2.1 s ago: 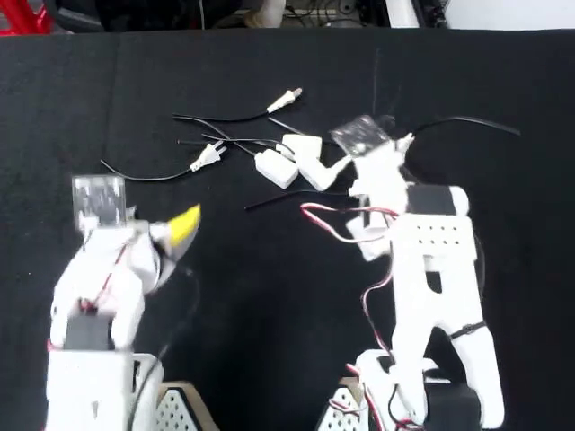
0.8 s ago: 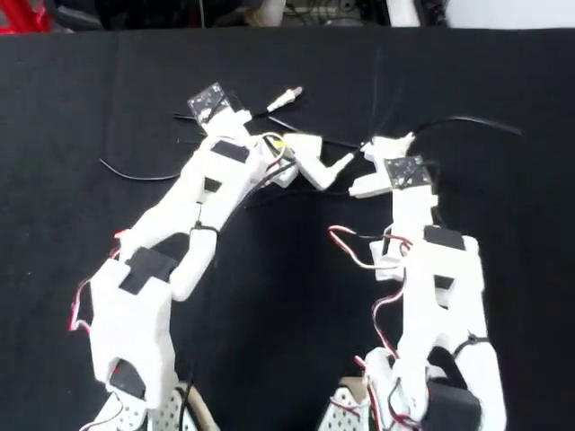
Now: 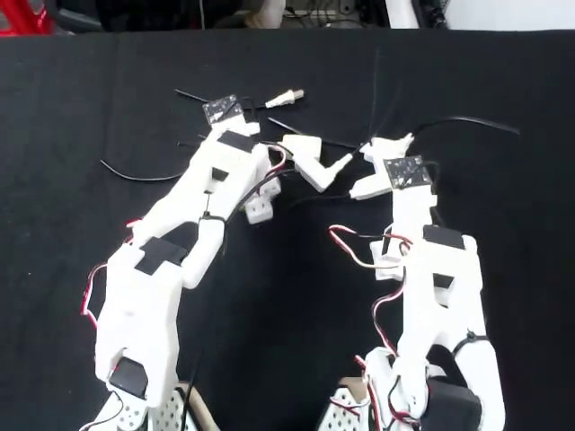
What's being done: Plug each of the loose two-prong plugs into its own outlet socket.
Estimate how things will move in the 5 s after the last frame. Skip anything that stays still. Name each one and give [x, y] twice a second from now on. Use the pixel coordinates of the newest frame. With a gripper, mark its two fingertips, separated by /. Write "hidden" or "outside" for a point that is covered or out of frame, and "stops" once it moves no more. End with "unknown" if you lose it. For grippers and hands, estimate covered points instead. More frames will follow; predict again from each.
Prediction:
white outlet socket with black cord: [257, 201] [230, 214] [175, 229] [146, 272] [170, 276] [176, 277] [176, 277] [165, 297] [147, 329] [144, 339] [144, 339]
left gripper: [252, 188]/[243, 191] [231, 203]/[217, 213] [183, 207]/[167, 214] [158, 246]/[135, 252] [193, 242]/[148, 254] [159, 217]/[113, 234] [159, 210]/[124, 228] [160, 240]/[134, 254] [128, 285]/[113, 292] [112, 293]/[87, 303] [95, 314]/[74, 323]

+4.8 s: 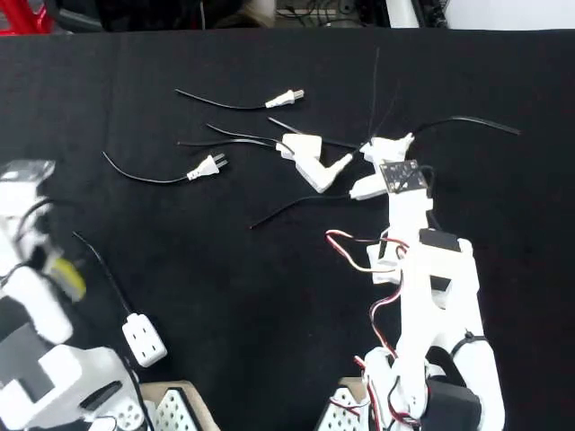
white outlet socket with black cord: [144, 339] [144, 339] [157, 328] [184, 280] [198, 253] [198, 258] [199, 265] [201, 271] stops
left gripper: [81, 299]/[56, 307] [115, 336]/[101, 346] [137, 338]/[112, 333] [169, 294]/[136, 292] [193, 259]/[161, 262] [202, 253]/[173, 255] [182, 263]/[149, 269] [169, 278]/[132, 284] [143, 283]/[109, 289] [127, 289]/[105, 295] [129, 295]/[113, 300]
right gripper: [395, 235]/[411, 234] [395, 235]/[411, 234] [395, 235]/[411, 234] [395, 235]/[411, 234] [395, 235]/[411, 234] [395, 235]/[411, 234] [395, 235]/[411, 234] [394, 235]/[409, 234] [354, 234]/[370, 230] [261, 222]/[278, 212] [204, 191]/[226, 183]

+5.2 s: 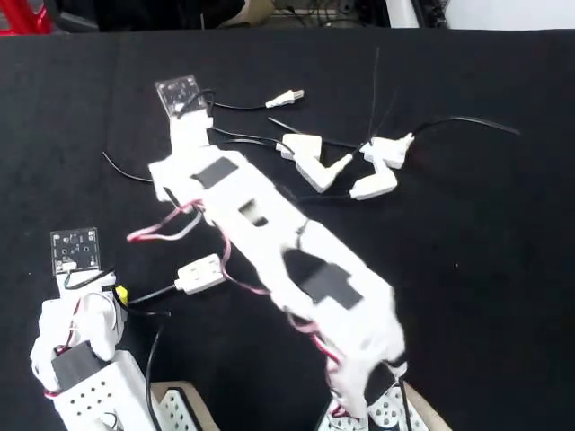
white two-prong plug with black cord: hidden hidden [194, 177] hidden hidden hidden [262, 262] hidden hidden hidden hidden
left gripper: [126, 293]/[111, 298] [127, 295]/[111, 300] [127, 295]/[111, 300] [127, 295]/[111, 300] [127, 295]/[111, 300] [127, 295]/[112, 300] [128, 296]/[113, 301] [129, 298]/[114, 303] [129, 298]/[114, 303] [134, 294]/[118, 296] [159, 272]/[140, 265]
right gripper: [191, 176]/[216, 170] [191, 170]/[213, 167] [192, 178]/[206, 173] [189, 155]/[203, 149] [231, 202]/[242, 194] [261, 259]/[270, 249] [261, 269]/[272, 258] [270, 279]/[282, 265] [262, 275]/[277, 260] [261, 272]/[271, 260] [258, 274]/[267, 262]

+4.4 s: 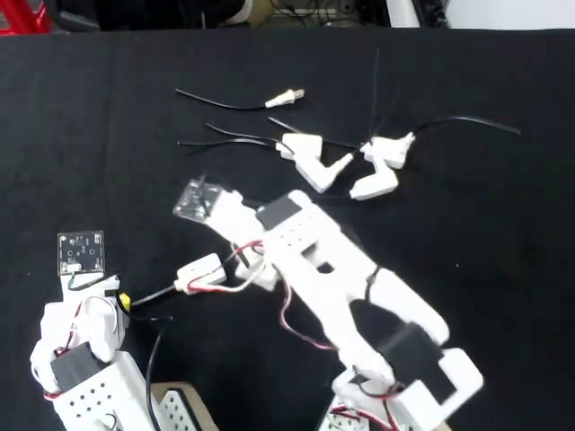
left gripper: [129, 298]/[114, 303] [154, 276]/[136, 271] [179, 254]/[158, 240] [197, 245]/[172, 226] [203, 256]/[176, 239] [209, 265]/[180, 249] [214, 263]/[187, 251] [220, 262]/[193, 252] [226, 268]/[198, 259] [183, 223]/[157, 228] [209, 243]/[182, 233]
right gripper: [261, 271]/[271, 260] [258, 273]/[268, 262] [255, 275]/[264, 264] [253, 277]/[261, 265] [252, 278]/[260, 267] [252, 279]/[260, 267] [255, 277]/[263, 265] [257, 275]/[265, 263] [261, 271]/[270, 260] [276, 265]/[286, 254] [250, 269]/[259, 258]

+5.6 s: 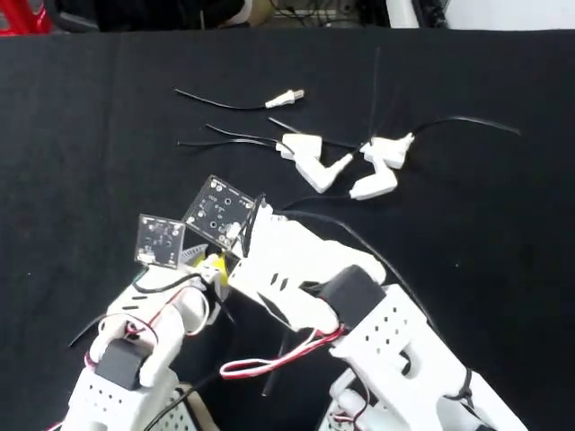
white outlet socket with black cord: [199, 274] [200, 275] [200, 275] [200, 276] [201, 276] [201, 276] [200, 279] [201, 283] [232, 273] [288, 249] [313, 233]
white two-prong plug with black cord: hidden hidden hidden [213, 262] [215, 262] [215, 263] [215, 268] [215, 274] [248, 263] [305, 246] [330, 245]
left gripper: [225, 260]/[207, 246] [175, 275]/[160, 267] [125, 289]/[113, 287] [96, 298]/[85, 300] stops
right gripper: [260, 273]/[269, 261] [239, 270]/[249, 259] [218, 267]/[229, 257] [206, 265]/[218, 256] [206, 264]/[219, 255] [207, 265]/[220, 256] [206, 271]/[220, 262] [207, 275]/[221, 267] [240, 264]/[255, 257] [302, 236]/[319, 230] [337, 213]/[358, 206]

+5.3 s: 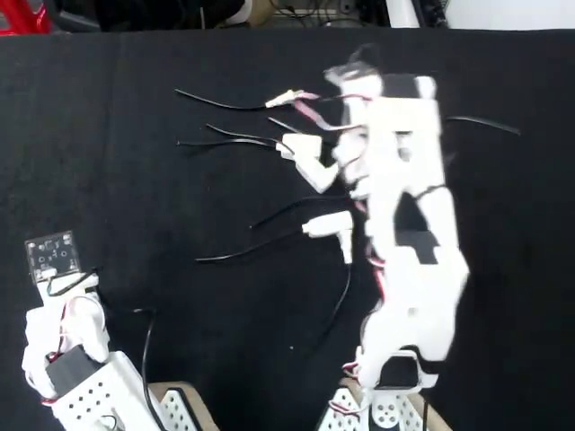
white outlet socket with black cord: [300, 146] [300, 146] [300, 146] [300, 146] [300, 148] [299, 152] [297, 156] [297, 156] [297, 156] hidden [288, 154]
left gripper: [97, 300]/[86, 302] [149, 215]/[110, 228] [154, 192]/[119, 204] [154, 243]/[132, 246] [154, 273]/[139, 271] [153, 270]/[139, 269] stops
right gripper: [358, 198]/[382, 192] [376, 171]/[398, 160] [358, 164]/[367, 145] [342, 160]/[347, 140] [335, 158]/[338, 137] [343, 157]/[347, 137] [350, 156]/[355, 137] [344, 156]/[349, 137] [348, 159]/[358, 143] [330, 188]/[340, 171] [317, 182]/[329, 167]

